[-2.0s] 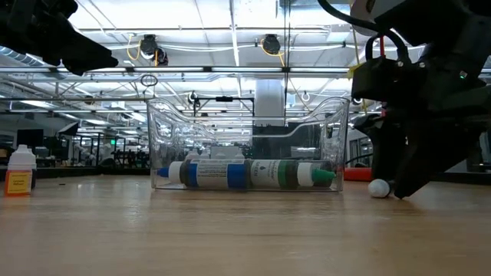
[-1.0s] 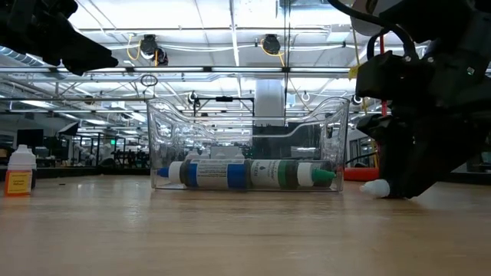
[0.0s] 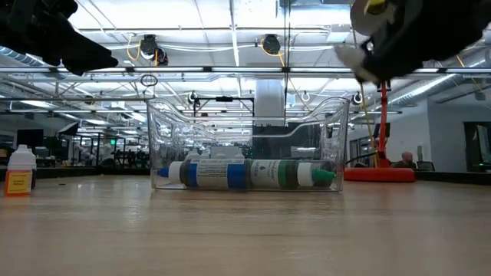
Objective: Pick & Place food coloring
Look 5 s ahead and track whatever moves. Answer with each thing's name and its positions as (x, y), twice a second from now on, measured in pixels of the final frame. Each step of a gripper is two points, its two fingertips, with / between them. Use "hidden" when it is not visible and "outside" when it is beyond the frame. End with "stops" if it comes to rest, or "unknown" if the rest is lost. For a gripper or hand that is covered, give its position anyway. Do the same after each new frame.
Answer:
small dark green dropper bottle: (361, 64) (320, 41) (283, 29) (264, 57) (259, 63) (259, 64) (259, 64) (259, 64) (259, 65) (213, 91) (217, 115)
robot's left gripper: (121, 61)/(114, 52) (124, 42)/(118, 30) (128, 32)/(121, 20) (190, 42)/(190, 38) (243, 50)/(244, 51) (255, 50)/(258, 46) (260, 51)/(262, 49) (260, 53)/(261, 51) (259, 55)/(260, 55) (218, 85)/(218, 85) (219, 115)/(219, 113)
robot's right gripper: (364, 67)/(358, 71) (311, 36)/(308, 38) (284, 34)/(282, 35) (262, 64)/(261, 64) (257, 69)/(257, 69) (257, 66)/(256, 66) (257, 68)/(256, 68) (257, 67)/(256, 67) (257, 68)/(256, 68) (258, 67)/(256, 70) (256, 62)/(254, 65)

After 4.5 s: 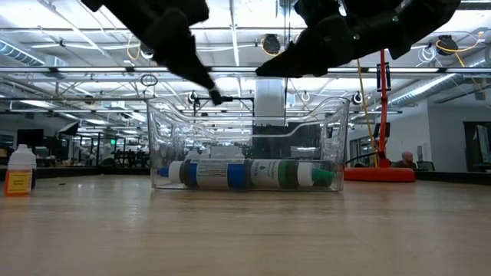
small dark green dropper bottle: (213, 91) (217, 115) (220, 133) (223, 148) (226, 163) stops
robot's left gripper: (218, 85)/(218, 85) (219, 115)/(219, 113) (228, 149)/(229, 149) (233, 159)/(233, 158) (233, 155)/(234, 153) (151, 98)/(146, 89) (45, 133)/(54, 136) (28, 148)/(42, 147) (11, 160)/(26, 163) (6, 165)/(20, 170) (9, 166)/(19, 169)

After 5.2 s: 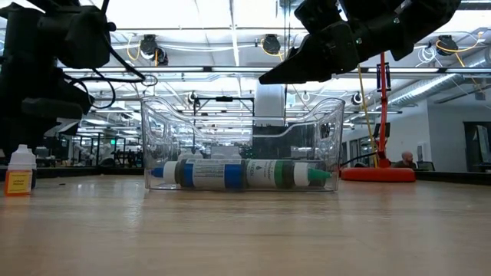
small white-labelled dropper bottle: hidden (59, 143) (158, 86) (198, 109) (207, 142) (206, 161) (205, 166) stops
robot's left gripper: (12, 166)/(17, 168) (59, 141)/(62, 142) (166, 65)/(166, 63) (209, 110)/(209, 108) (209, 136)/(209, 134) (207, 156)/(208, 155) (204, 168)/(205, 166) (206, 136)/(208, 129) (119, 87)/(117, 78) (44, 118)/(56, 119) (27, 161)/(39, 163)
robot's right gripper: (261, 75)/(259, 78) (272, 77)/(270, 78) (313, 57)/(312, 61) (327, 67)/(325, 70) stops

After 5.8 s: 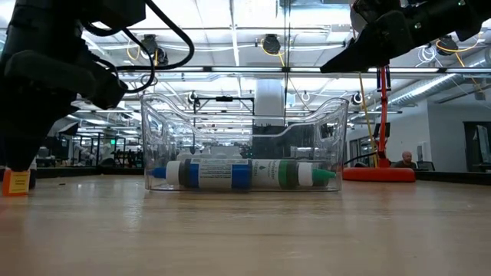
small orange dropper bottle: (18, 172) (19, 172) (140, 58) (182, 89) (199, 100) (211, 120) (210, 156) hidden hidden hidden hidden
robot's left gripper: (8, 170)/(15, 174) (18, 171)/(18, 172) (140, 63)/(140, 61) (183, 90)/(184, 88) (198, 121)/(199, 120) (206, 122)/(206, 121) (210, 156)/(209, 156) (205, 167)/(205, 166) (209, 161)/(209, 159) (149, 99)/(152, 98) (42, 122)/(58, 126)

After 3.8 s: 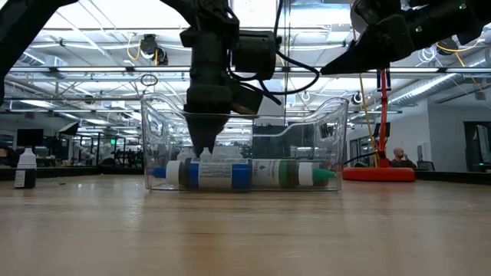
small dark purple dropper bottle: (26, 170) (26, 170) (26, 170) (26, 170) (26, 170) (26, 170) (26, 170) (27, 170) (46, 154) (140, 72) (204, 44)
robot's left gripper: (204, 168)/(204, 168) (191, 120)/(193, 117) (77, 104)/(87, 103) (26, 150)/(41, 155) (20, 164)/(35, 167) (18, 164)/(33, 167) (10, 170)/(24, 176) (20, 169)/(31, 173) (32, 170)/(35, 171) (140, 76)/(142, 73) (218, 59)/(219, 57)
robot's right gripper: (325, 64)/(322, 66) (324, 63)/(322, 65) (323, 61)/(321, 63) (322, 57)/(320, 60) stops

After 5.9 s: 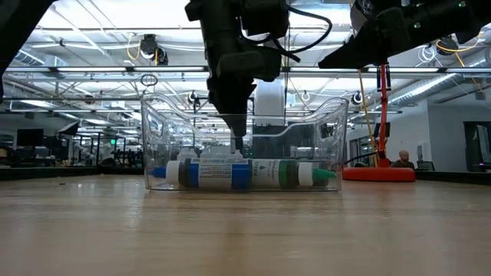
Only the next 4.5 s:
small dark purple dropper bottle: (237, 140) (233, 157) (232, 165) stops
robot's left gripper: (243, 137)/(244, 136) (234, 162)/(235, 161) (233, 162)/(237, 161) (202, 107)/(207, 101) (35, 93)/(53, 91) outside outside outside stops

